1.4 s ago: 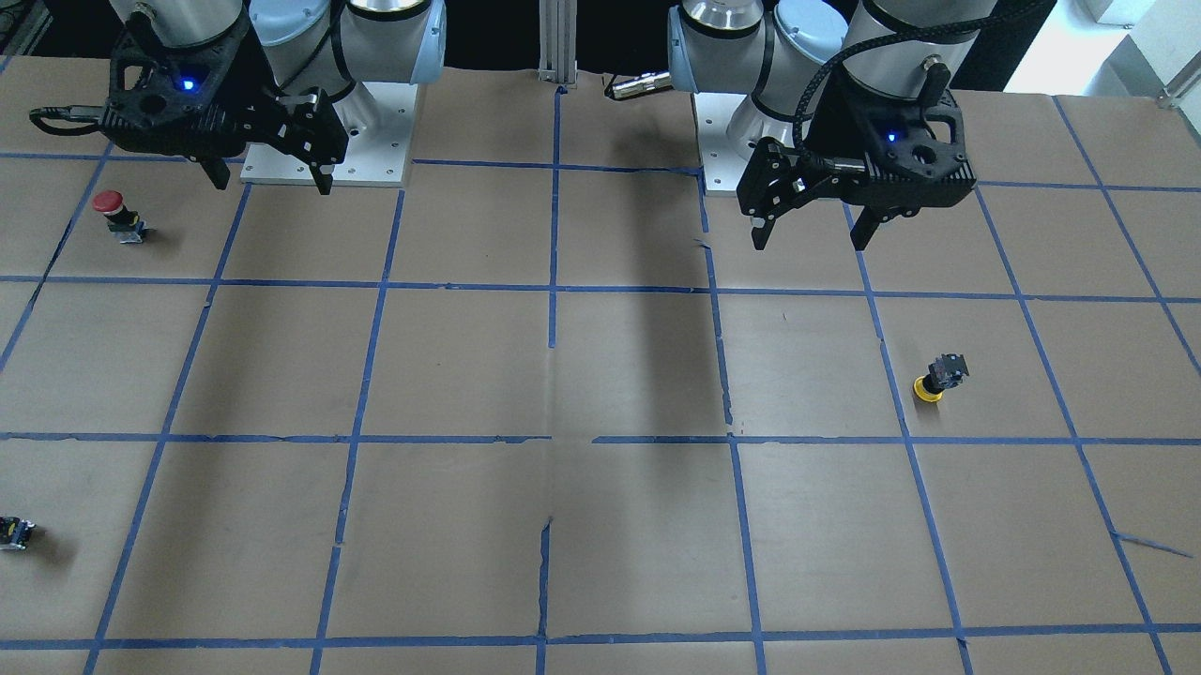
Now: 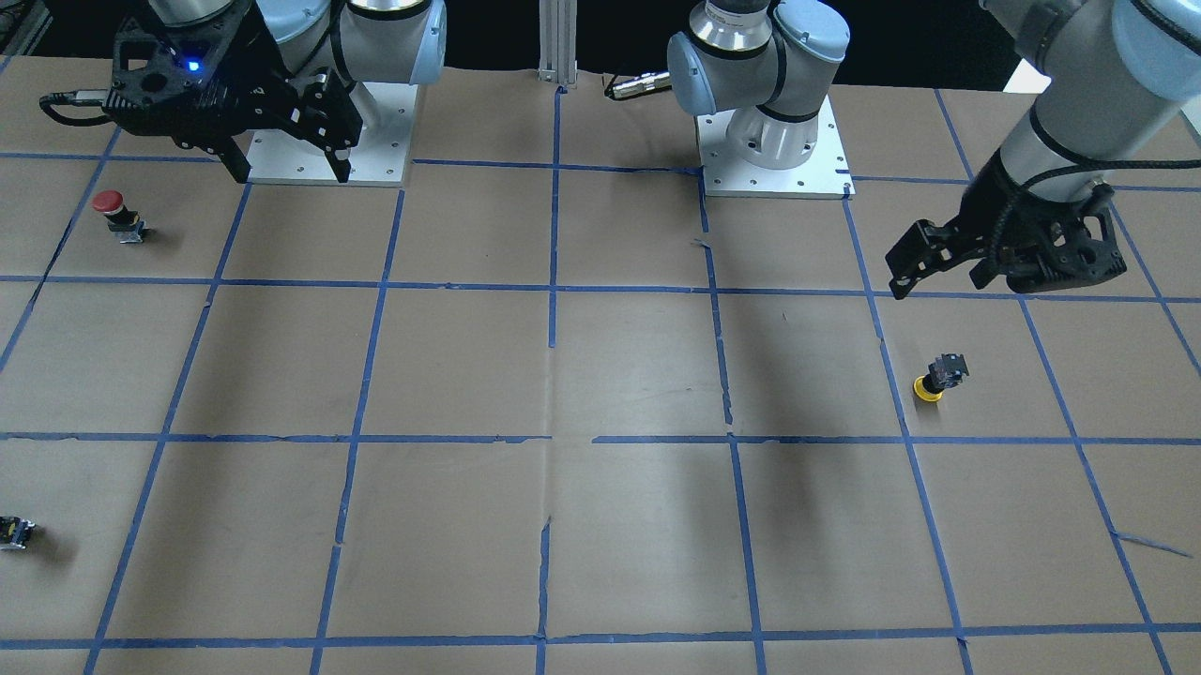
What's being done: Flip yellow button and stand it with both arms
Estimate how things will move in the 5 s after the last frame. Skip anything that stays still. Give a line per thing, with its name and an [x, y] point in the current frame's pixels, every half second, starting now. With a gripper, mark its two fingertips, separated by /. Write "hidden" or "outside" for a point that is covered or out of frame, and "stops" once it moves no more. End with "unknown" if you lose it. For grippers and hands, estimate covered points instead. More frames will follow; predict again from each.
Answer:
yellow push button: [940, 377] [940, 377] [940, 377] [940, 377] [939, 377] [928, 374] [891, 364] [795, 348] [660, 328] [574, 279] [510, 239]
robot's left gripper: [968, 282]/[894, 291] [1011, 328]/[943, 332] [996, 365]/[935, 363] [977, 374]/[921, 370] [967, 374]/[925, 372] [957, 374]/[935, 373] [944, 365]/[923, 363] [818, 347]/[802, 337] [688, 329]/[678, 312] [589, 279]/[582, 255] [536, 245]/[528, 219]
robot's right gripper: [340, 176]/[248, 177] [325, 177]/[241, 162] [322, 171]/[254, 138] [379, 177]/[332, 139] [403, 183]/[360, 145] [411, 188]/[370, 148] [431, 187]/[395, 146] [408, 193]/[387, 149] [415, 194]/[406, 149] [420, 217]/[413, 167] [421, 234]/[414, 182]

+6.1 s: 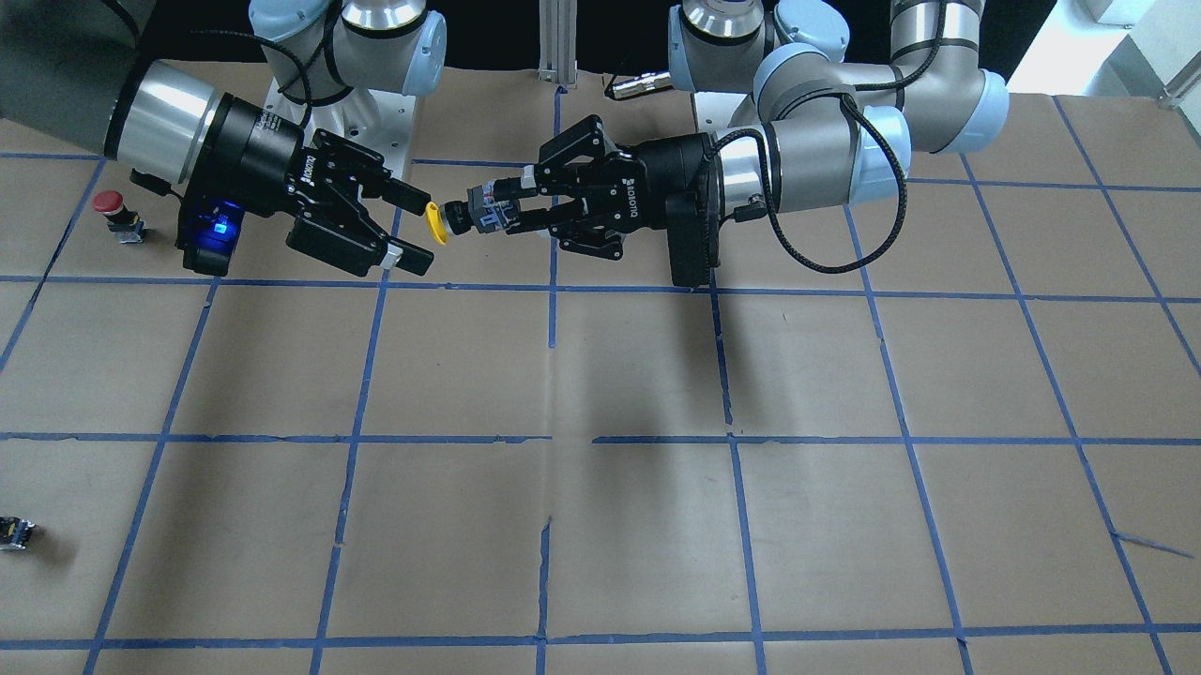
yellow push button: [471, 212] [471, 212] [471, 212] [470, 211] [469, 210] [469, 210] [467, 212] [457, 217] [364, 249] [270, 281] [185, 323]
robot's left gripper: [504, 221]/[494, 193] [502, 219]/[492, 192] [501, 219]/[492, 191] [501, 218]/[492, 191] [501, 218]/[492, 190] [501, 217]/[492, 190] [502, 219]/[492, 189] [527, 245]/[499, 174] [597, 306]/[534, 241] [747, 311]/[663, 292] [824, 296]/[735, 294]
robot's right gripper: [428, 259]/[427, 204] [431, 260]/[430, 209] [432, 257]/[431, 207] [432, 253]/[430, 195] [443, 250]/[439, 195] [451, 242]/[449, 208] [452, 239]/[450, 213] [439, 245]/[437, 220] [380, 267]/[369, 248] [274, 294]/[250, 281] [180, 343]/[151, 334]

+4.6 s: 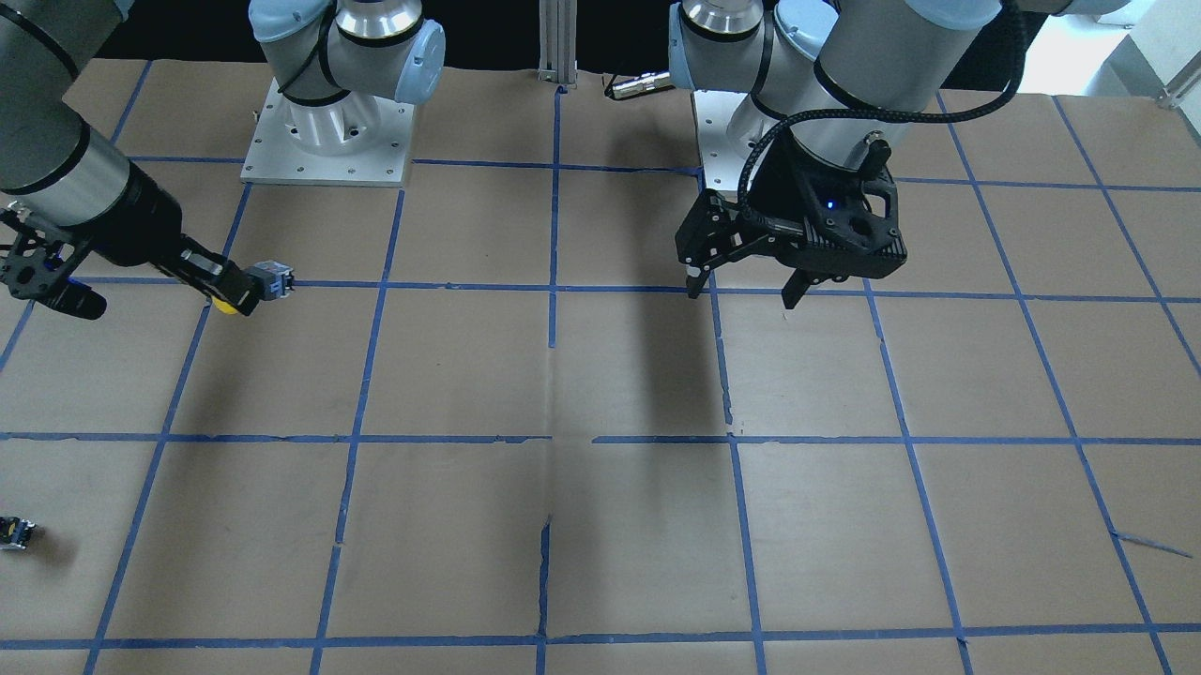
yellow push button: [253, 287] [171, 331] [97, 356] [40, 373] [44, 372] [48, 370] [51, 369] stops
robot's left gripper: [773, 306]/[687, 294] [825, 294]/[737, 293] [824, 290]/[737, 288] [823, 274]/[736, 271] [818, 279]/[733, 276] [820, 274]/[735, 269] [824, 266]/[737, 258] [816, 237]/[732, 229] [812, 249]/[729, 242] stops
robot's right gripper: [254, 304]/[228, 292] [170, 347]/[141, 340] [86, 369]/[52, 365] [46, 384]/[11, 379] [43, 389]/[8, 382] [53, 385]/[19, 377] [55, 379]/[23, 368] stops

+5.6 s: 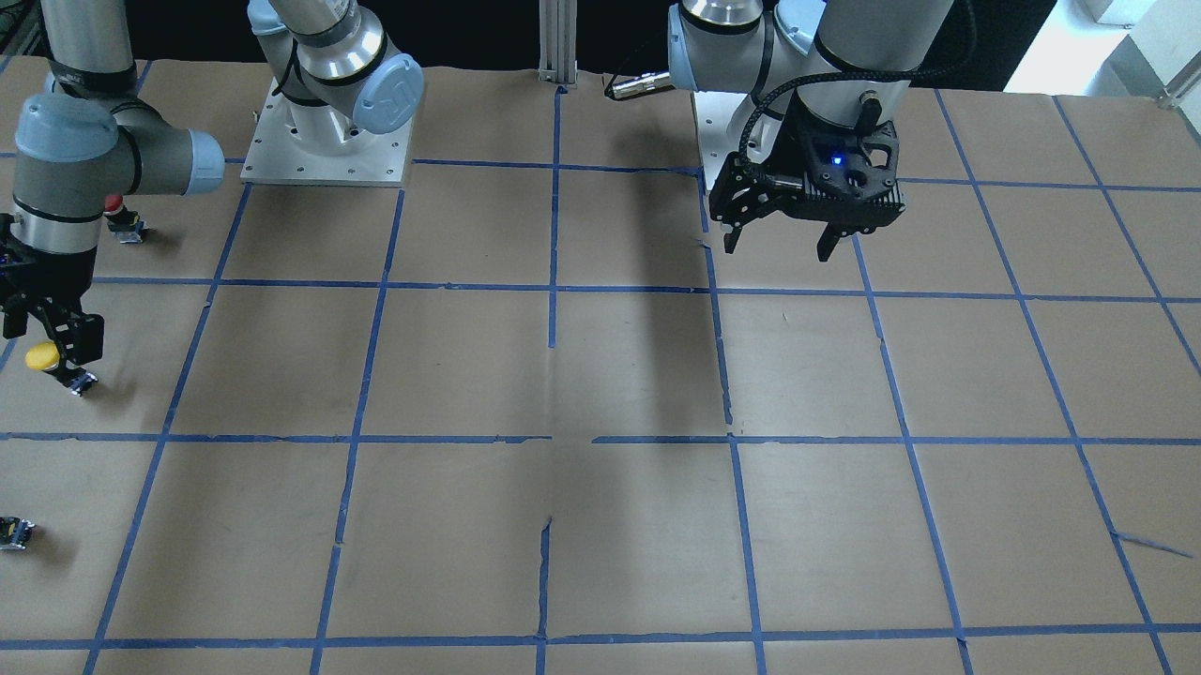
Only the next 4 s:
robot's right gripper: [65, 377]/[17, 337] [70, 364]/[19, 326] [65, 336]/[4, 300] [104, 285]/[29, 256] [230, 197]/[137, 182] [309, 132]/[214, 122] [321, 127]/[228, 117] [328, 125]/[235, 116] [330, 130]/[237, 122]

